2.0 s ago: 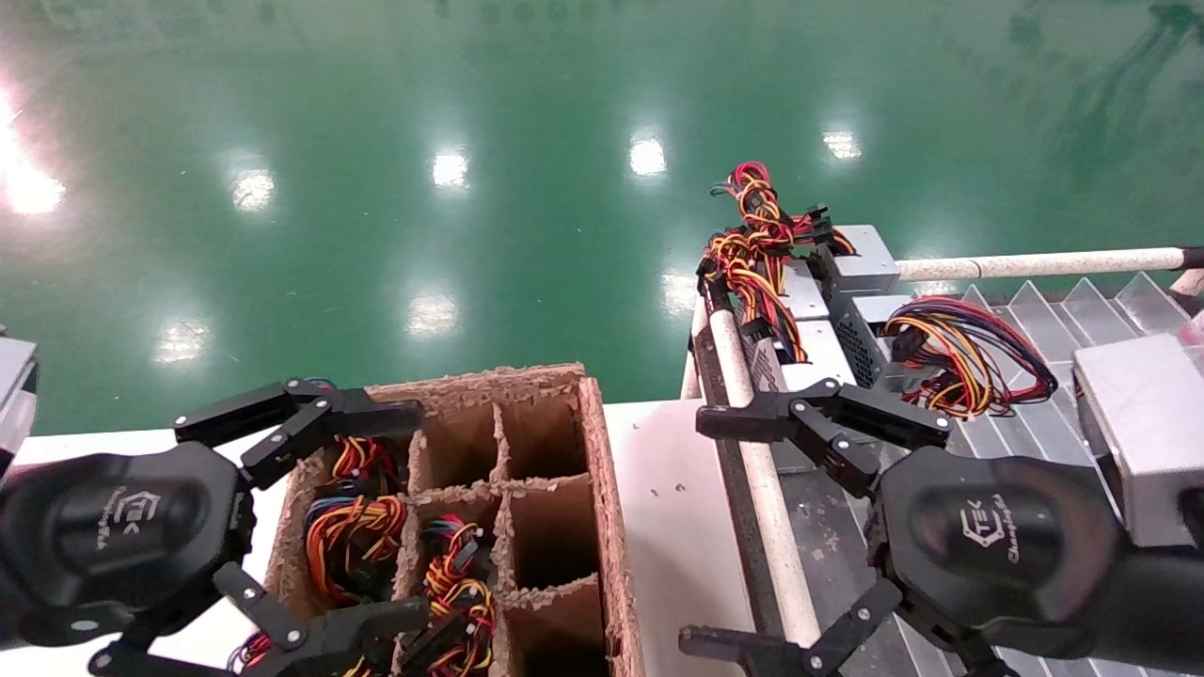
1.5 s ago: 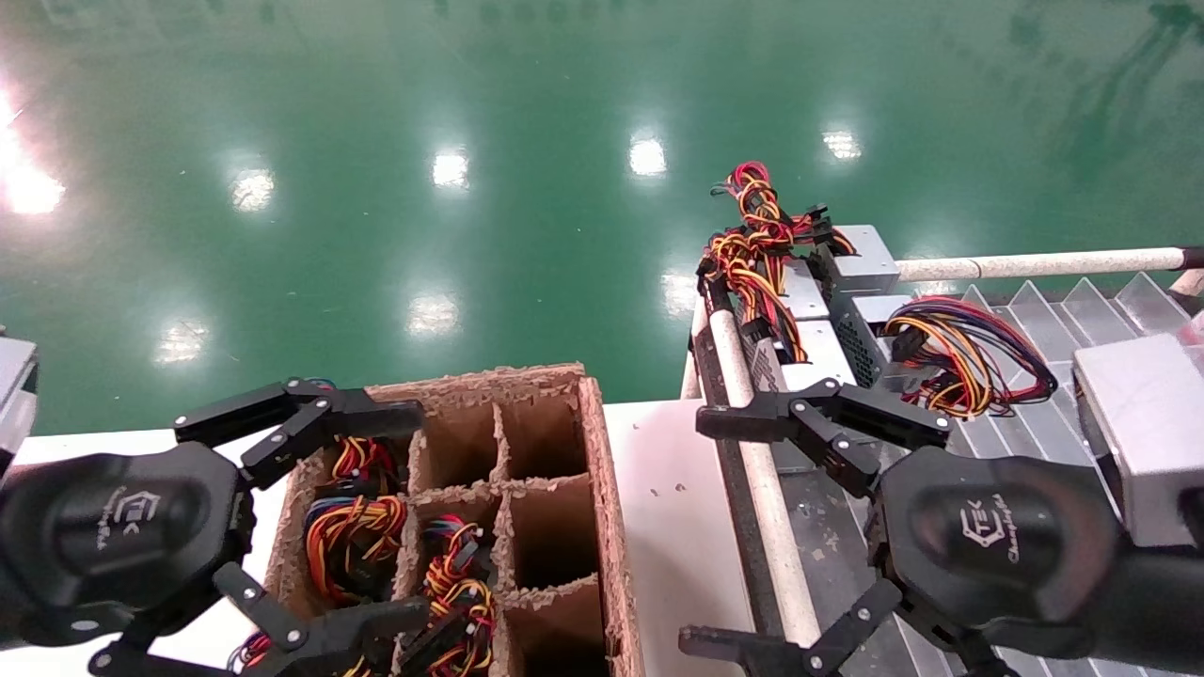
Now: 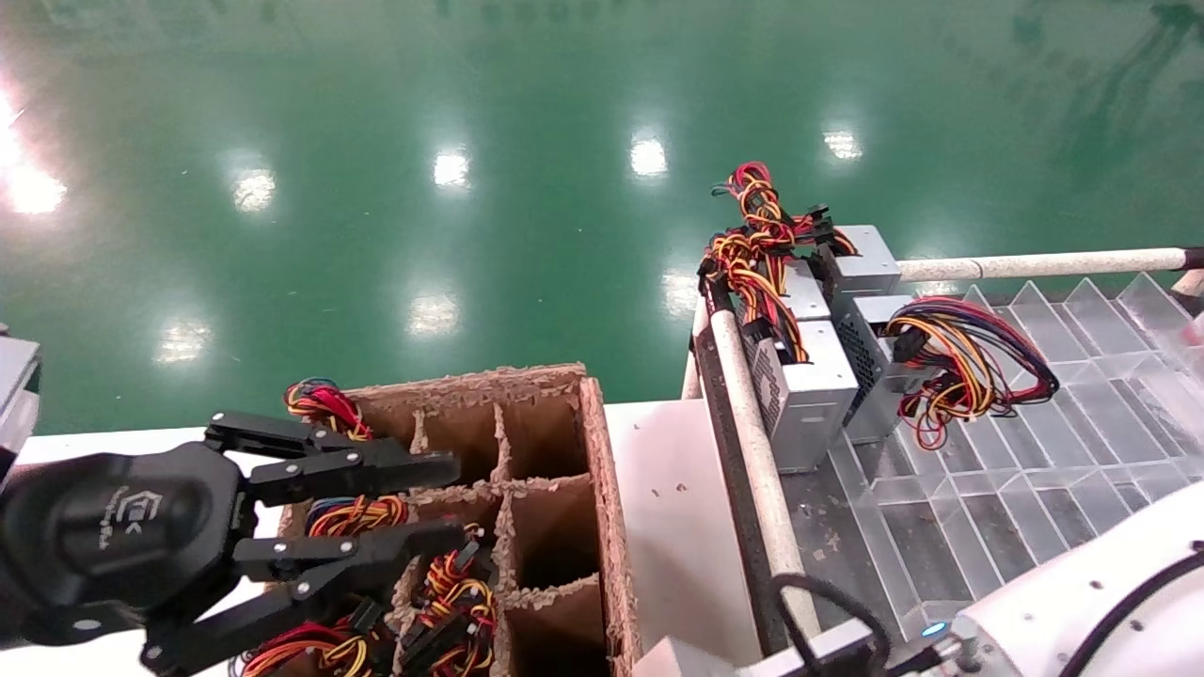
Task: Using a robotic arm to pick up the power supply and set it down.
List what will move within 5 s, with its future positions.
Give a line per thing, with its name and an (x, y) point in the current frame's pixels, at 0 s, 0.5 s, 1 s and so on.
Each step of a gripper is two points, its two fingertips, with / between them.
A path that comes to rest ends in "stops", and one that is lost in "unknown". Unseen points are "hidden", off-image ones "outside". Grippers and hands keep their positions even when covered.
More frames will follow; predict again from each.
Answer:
grey power supply with coloured cables: hidden hidden hidden hidden hidden hidden (630, 662) (788, 560) (926, 482) (986, 506) (982, 498)
robot's left gripper: (390, 565)/(388, 496) (394, 537)/(394, 520) stops
robot's right gripper: outside outside outside outside outside outside (547, 542)/(546, 519) (816, 291)/(817, 275) (1061, 270)/(1063, 259) (1121, 306)/(1124, 298) (1151, 312)/(1154, 305)

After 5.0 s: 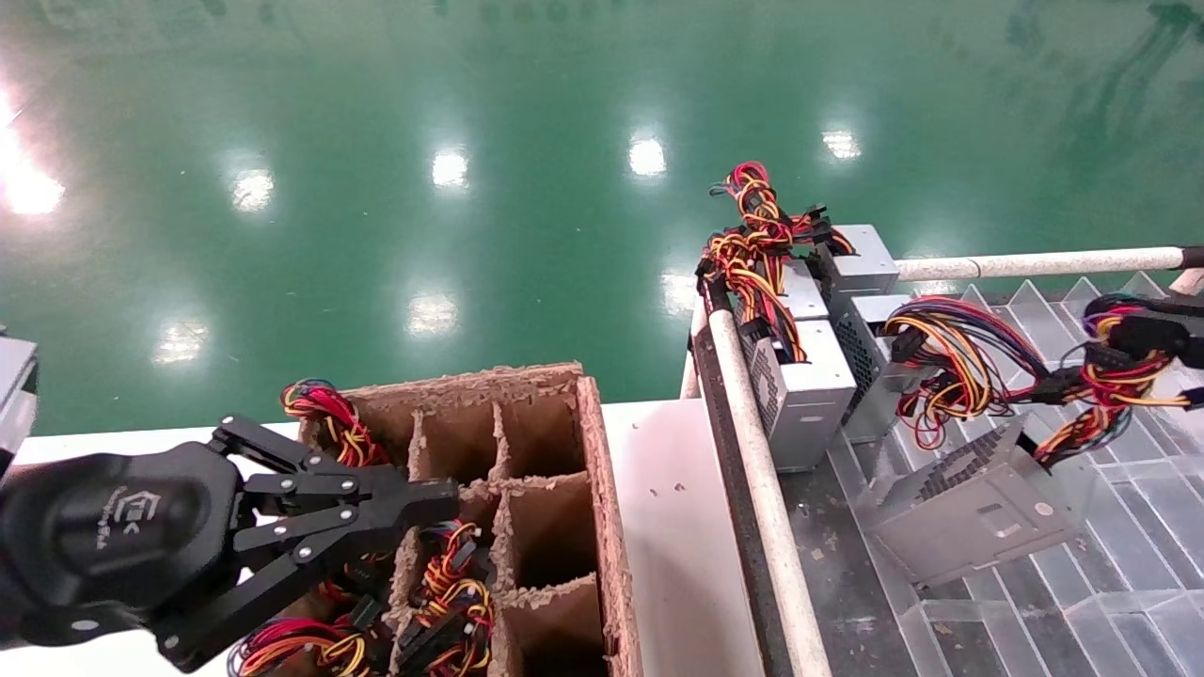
grey power supply with coloured cables: (982, 498) (982, 483) (983, 481) (971, 474) (957, 478) (956, 501) (945, 506) stops
robot's left gripper: (395, 533)/(394, 524) (395, 533)/(394, 524) (395, 533)/(394, 524) (395, 533)/(394, 524) (395, 533)/(394, 524) (395, 533)/(394, 524) (395, 533)/(394, 524) (395, 533)/(394, 524) (395, 533)/(394, 524) (394, 541)/(394, 517) (388, 571)/(386, 492)
robot's right gripper: (1151, 312)/(1154, 305) (1146, 291)/(1150, 284) (1121, 290)/(1125, 282) (1058, 283)/(1061, 275) (1026, 343)/(1027, 335) (1053, 375)/(1055, 364) (1062, 358)/(1069, 325) (1025, 350)/(1039, 267) (906, 425)/(913, 304) (806, 499)/(808, 358) (738, 568)/(741, 409)

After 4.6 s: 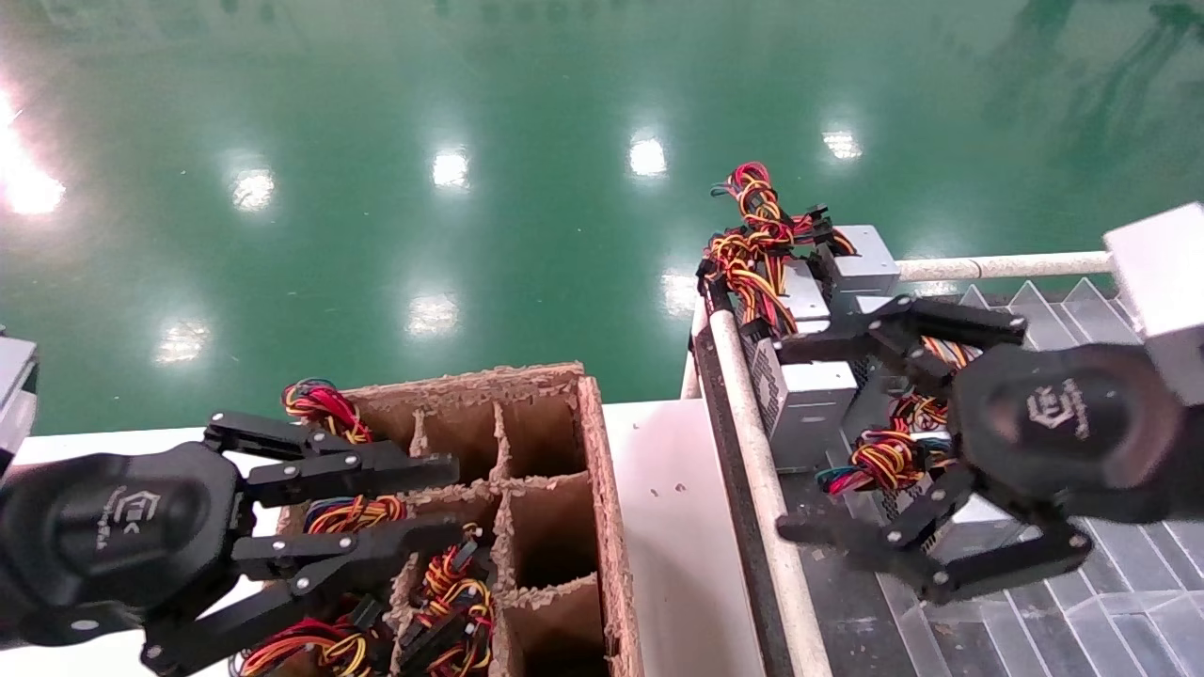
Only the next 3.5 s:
robot's left gripper: (394, 545)/(393, 513) (386, 579)/(384, 486) (365, 618)/(365, 461) (357, 630)/(358, 455) stops
robot's right gripper: (790, 513)/(791, 369) (728, 581)/(732, 419) (708, 626)/(717, 449) stops

